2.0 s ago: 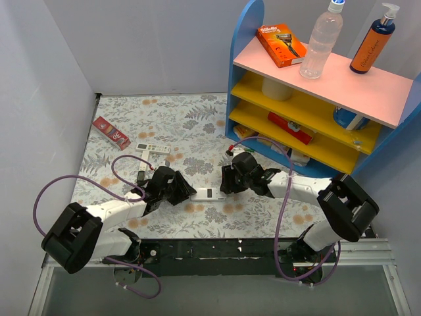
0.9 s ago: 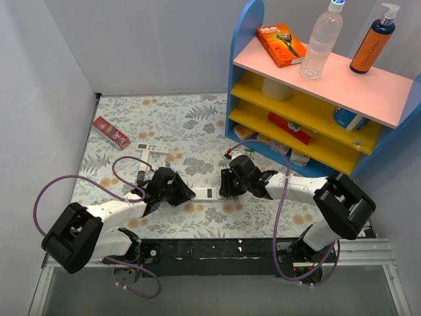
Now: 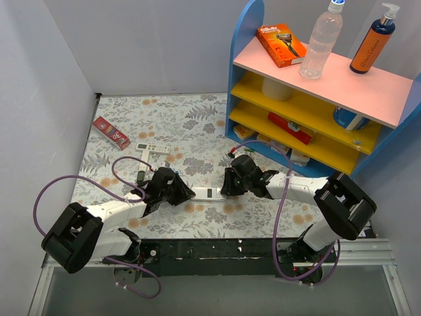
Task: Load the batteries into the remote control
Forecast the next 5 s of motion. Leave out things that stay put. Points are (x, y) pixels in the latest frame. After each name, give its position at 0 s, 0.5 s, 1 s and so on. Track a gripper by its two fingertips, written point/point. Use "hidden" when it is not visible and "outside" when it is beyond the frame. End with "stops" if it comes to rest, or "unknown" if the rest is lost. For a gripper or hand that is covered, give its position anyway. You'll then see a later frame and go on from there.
robot's left gripper: (190, 197)/(195, 194) (191, 197)/(195, 195) (186, 198)/(202, 189) (184, 195)/(202, 188) (174, 182)/(194, 175) (137, 154)/(159, 146) (134, 158)/(157, 149) stops
robot's right gripper: (222, 192)/(226, 192) (225, 196)/(228, 197) (224, 191)/(232, 190) (229, 195)/(239, 193) (233, 200)/(245, 187) (237, 205)/(242, 189) (236, 203)/(238, 192) (236, 202)/(238, 192) (235, 195)/(237, 185) (228, 197)/(229, 186) (228, 199)/(228, 188)

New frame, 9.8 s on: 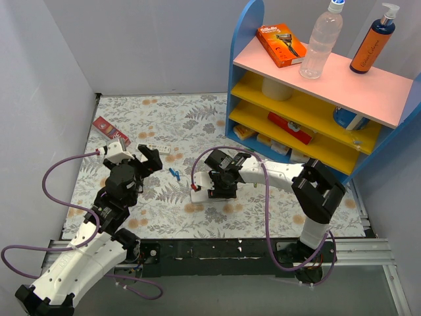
robot's left gripper: (133, 158)/(156, 149) (133, 158)/(156, 149) (133, 158)/(156, 149) (148, 163)/(171, 156) (169, 192)/(190, 185) (177, 198)/(198, 192) (183, 197)/(202, 193) (187, 197)/(201, 194) (190, 198)/(199, 196) stops
robot's right gripper: (226, 197)/(225, 187) (226, 198)/(225, 188) (226, 198)/(225, 185) (227, 184)/(235, 175) (227, 192)/(235, 189) (226, 190)/(234, 188) (221, 190)/(229, 187) (219, 191)/(226, 189) (222, 190)/(223, 190) stops

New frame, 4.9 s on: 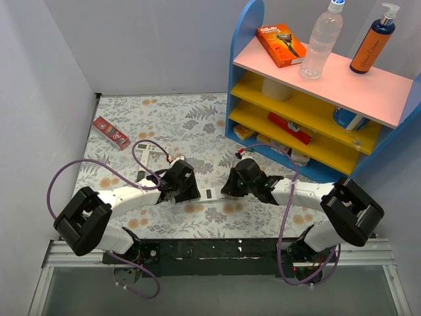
white remote control: (208, 195) (208, 195) (208, 195) (208, 195) (208, 195) (208, 195) (208, 195) (210, 194) (229, 192) (237, 192) (237, 192)
robot's left gripper: (190, 198)/(199, 196) (191, 198)/(199, 196) (190, 198)/(200, 196) (191, 198)/(201, 195) (191, 198)/(201, 196) (191, 198)/(201, 196) (191, 199)/(200, 196) (193, 197)/(206, 194) (212, 187)/(227, 182) (205, 171)/(223, 162) (133, 146)/(152, 136)
robot's right gripper: (223, 191)/(224, 191) (223, 191)/(224, 192) (223, 191)/(225, 192) (222, 192)/(225, 193) (222, 193)/(226, 193) (221, 192)/(225, 192) (221, 193)/(223, 193) (222, 192)/(231, 190) (242, 170)/(263, 167) (264, 172)/(286, 169) (287, 166)/(312, 166)

